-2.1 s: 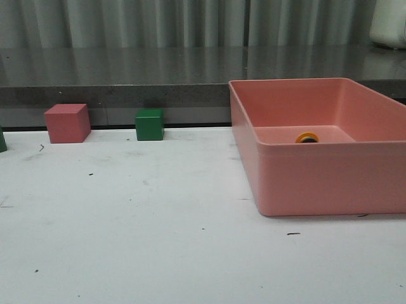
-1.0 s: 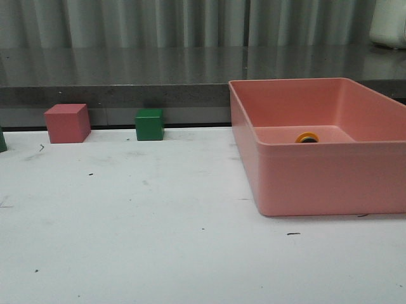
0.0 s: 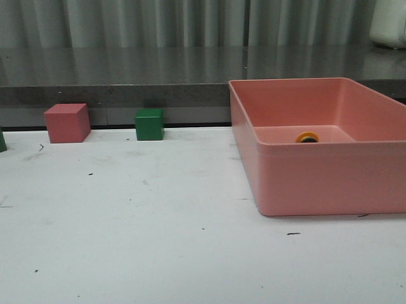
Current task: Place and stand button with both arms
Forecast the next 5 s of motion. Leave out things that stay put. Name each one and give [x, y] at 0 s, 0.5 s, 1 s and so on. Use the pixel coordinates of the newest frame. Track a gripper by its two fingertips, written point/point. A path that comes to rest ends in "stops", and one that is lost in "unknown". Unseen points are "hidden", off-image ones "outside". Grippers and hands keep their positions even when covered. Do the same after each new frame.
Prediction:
yellow-capped push button: [312, 154] [312, 154] [312, 154] [312, 154] [312, 154] [311, 152] [250, 80] [189, 15] [145, 96] [101, 177] [100, 184]
robot's right gripper: outside outside outside [308, 98]/[353, 102] [290, 145]/[331, 151] [297, 156]/[320, 159] [301, 85]/[325, 89] [161, 6]/[190, 15] outside/[29, 129] [83, 178]/[114, 181] [76, 194]/[111, 198]

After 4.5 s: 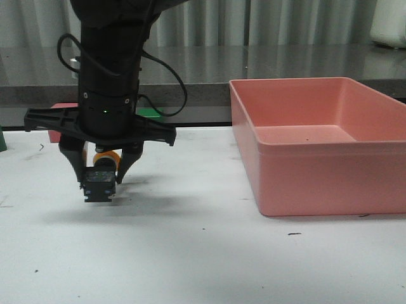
yellow-capped push button: [101, 177] [100, 183] [98, 190] [97, 194] stops
robot's left gripper: outside outside outside outside outside outside outside outside outside outside/[2, 33] [49, 141]/[107, 140]
robot's right gripper: [83, 178]/[114, 180] [76, 194]/[111, 198] [57, 138]/[106, 145] [103, 65]/[103, 65] [293, 3]/[293, 3] outside outside stops

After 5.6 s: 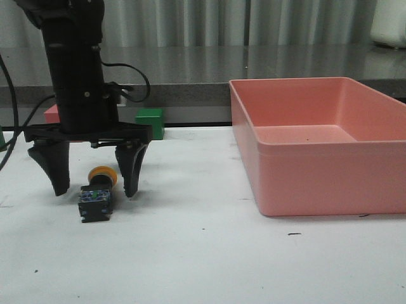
yellow-capped push button: [97, 194] [97, 194] [99, 165] [96, 131] [89, 113] [88, 135] [79, 164] [79, 165] [78, 168] [76, 175] [71, 180]
robot's left gripper: [70, 198]/[124, 199] [88, 198]/[120, 199] [98, 190]/[120, 190] [86, 103]/[107, 102] [87, 90]/[107, 91] [93, 105]/[112, 109] [86, 158]/[105, 163] [85, 159]/[104, 163] [85, 161]/[105, 165] [83, 171]/[102, 175] [69, 176]/[105, 183]

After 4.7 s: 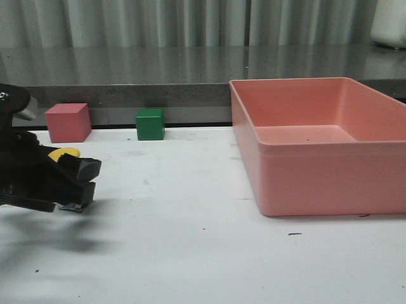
robot's left gripper: [77, 174]/[106, 180] [68, 153]/[105, 160] [42, 47]/[84, 49] outside outside stops

